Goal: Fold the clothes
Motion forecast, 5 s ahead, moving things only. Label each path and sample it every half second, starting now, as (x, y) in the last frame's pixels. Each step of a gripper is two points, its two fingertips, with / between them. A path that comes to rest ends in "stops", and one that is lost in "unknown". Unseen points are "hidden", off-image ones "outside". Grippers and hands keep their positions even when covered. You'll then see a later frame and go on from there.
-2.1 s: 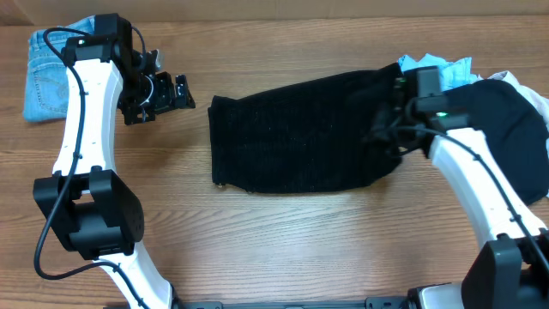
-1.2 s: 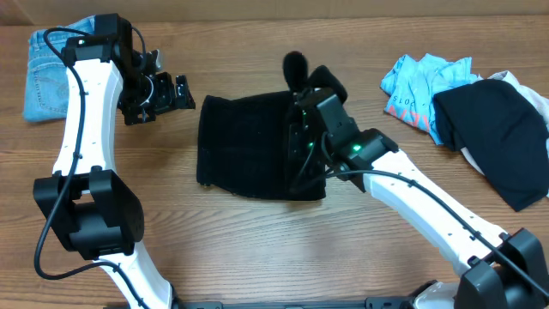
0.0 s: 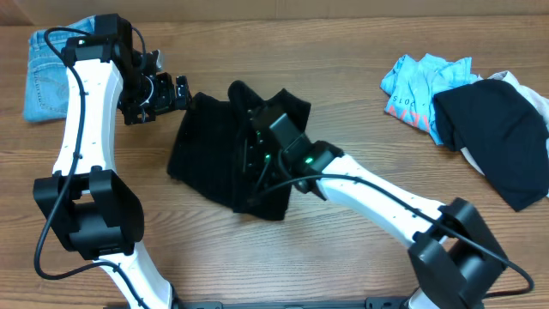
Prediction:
black garment: (237, 152) (234, 153) (233, 153) (233, 153) (233, 153) (233, 153) (233, 153) (233, 152) (219, 140) (199, 134) (186, 135)
robot's left gripper: (156, 117)/(194, 106) (157, 120)/(194, 109) (157, 120)/(195, 110) (157, 122)/(195, 111) (161, 123)/(198, 113) (196, 133)/(229, 132) (207, 143)/(230, 142) (219, 145)/(220, 145) (208, 121)/(209, 120) (174, 117)/(175, 117) (137, 114)/(138, 114)
robot's right gripper: (238, 156)/(241, 156) (233, 130)/(267, 139) (276, 156)/(312, 169) (261, 158)/(295, 169) (252, 138)/(285, 145) (292, 134)/(325, 143) (292, 134)/(325, 143) (292, 134)/(325, 143) (292, 134)/(325, 143) stops

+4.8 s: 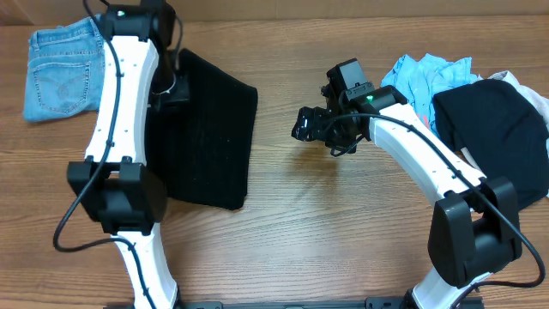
black garment: (190, 133) (180, 136) (169, 139) (167, 140) (167, 140) (167, 140) (167, 140) (167, 140) (167, 140) (167, 139) (162, 131)
robot's left gripper: (172, 115)/(174, 115) (113, 121)/(147, 114) (169, 118)/(170, 118) (189, 137)/(190, 137) (161, 116)/(196, 109) (83, 126)/(109, 92) (71, 119)/(78, 80) (82, 129)/(86, 92) (85, 125)/(97, 90) (174, 133)/(174, 133) (185, 134)/(185, 134)
robot's right gripper: (295, 135)/(328, 144) (296, 137)/(329, 146) (296, 138)/(330, 147) (296, 138)/(330, 147) (295, 138)/(330, 148) (284, 138)/(318, 148) (281, 142)/(315, 150) (282, 140)/(316, 149) (249, 162)/(250, 162) (340, 120)/(344, 122) (352, 128)/(356, 131)

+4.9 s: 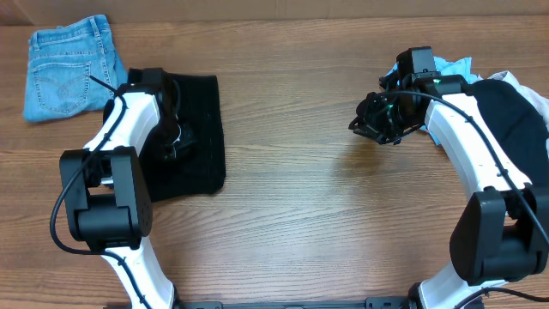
black garment: (165, 135) (150, 114) (136, 93) (136, 93) (136, 93) (136, 93) (142, 94) stops
folded blue jeans: (72, 70) (62, 66) (51, 63) (51, 63) (51, 63) (51, 63) (57, 62) (57, 41) (124, 13) (156, 39) (167, 37)
robot's left gripper: (186, 156)/(186, 156) (170, 88)/(170, 88) (120, 91)/(128, 82) (32, 141)/(40, 102) (47, 127)/(49, 94) (59, 97)/(59, 96) (54, 84)/(54, 83) (33, 26)/(33, 25) outside (155, 2)/(156, 1) (164, 12)/(165, 11)
robot's right gripper: (352, 128)/(356, 131) (353, 132)/(357, 135) (354, 136)/(358, 138) (348, 139)/(352, 141) (347, 141)/(352, 143) (347, 141)/(353, 144) (347, 142)/(353, 145) stops

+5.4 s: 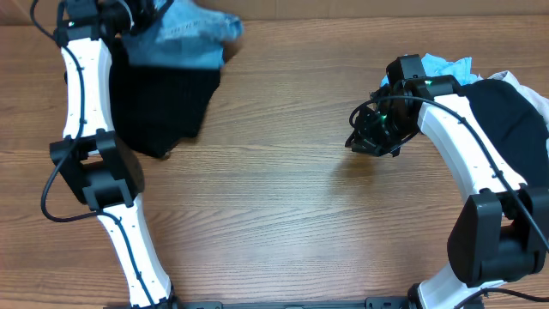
black garment: (142, 97) (141, 98) (140, 100) (138, 101) (138, 103) (138, 103) (134, 99) (112, 81) (94, 74) stops
folded blue jeans: (176, 36) (182, 45) (186, 53) (178, 53) (137, 101) (137, 101) (133, 97) (110, 77) (87, 70) stops
robot's left gripper: outside (178, 23)/(178, 23) (158, 47)/(159, 46) (153, 37)/(154, 36) (77, 98)/(86, 90) (145, 89)/(145, 89) (142, 116)/(142, 116) (100, 91)/(100, 91) (83, 76)/(86, 67) (46, 23)/(67, 0) (110, 160)/(186, 194)
robot's right gripper: (348, 146)/(354, 150) (348, 147)/(354, 151) (349, 149)/(354, 152) (349, 149)/(354, 152) (348, 147)/(354, 151) (348, 147)/(354, 151) (348, 145)/(354, 149) (348, 147)/(354, 150) (351, 147)/(355, 150) (391, 125)/(425, 139) (463, 284)/(510, 277)

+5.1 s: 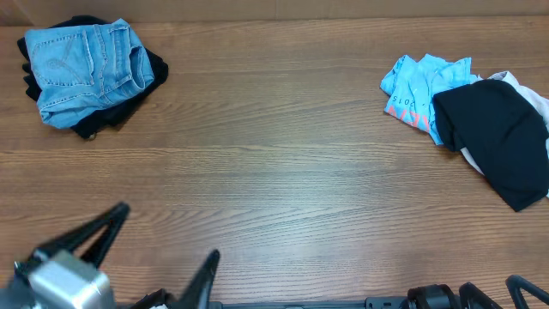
robot's left gripper: (130, 199)/(213, 243) (135, 206)/(218, 252) (134, 206)/(218, 252) (135, 206)/(218, 251) (135, 206)/(218, 251) (135, 206)/(218, 251) (135, 206)/(218, 251) (92, 168)/(175, 201) (126, 151)/(175, 150) (143, 181)/(185, 175) (145, 185)/(187, 178)
robot's right gripper: (463, 284)/(510, 278) (463, 284)/(510, 278) (481, 256)/(533, 271) (416, 176)/(460, 176) (407, 167)/(451, 162) (410, 167)/(451, 172) (407, 170)/(448, 176) stops

